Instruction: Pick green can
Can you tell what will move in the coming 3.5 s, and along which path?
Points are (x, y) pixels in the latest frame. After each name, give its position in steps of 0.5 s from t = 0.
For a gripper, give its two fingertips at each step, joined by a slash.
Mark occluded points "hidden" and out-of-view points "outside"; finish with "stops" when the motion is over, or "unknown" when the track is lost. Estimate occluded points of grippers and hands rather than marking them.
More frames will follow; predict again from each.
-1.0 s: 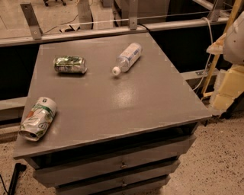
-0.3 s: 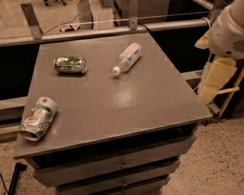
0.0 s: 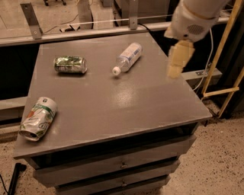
green can: (70, 65) (70, 65) (70, 65) (70, 65) (70, 65) (71, 65) (74, 65) (76, 55)
robot gripper: (171, 80)/(165, 35) (128, 68)/(123, 29) (86, 70)/(84, 33) (68, 76)/(68, 41) (60, 80)/(60, 46) (59, 80)/(59, 52) (65, 76)/(64, 60) (67, 65)/(66, 51)

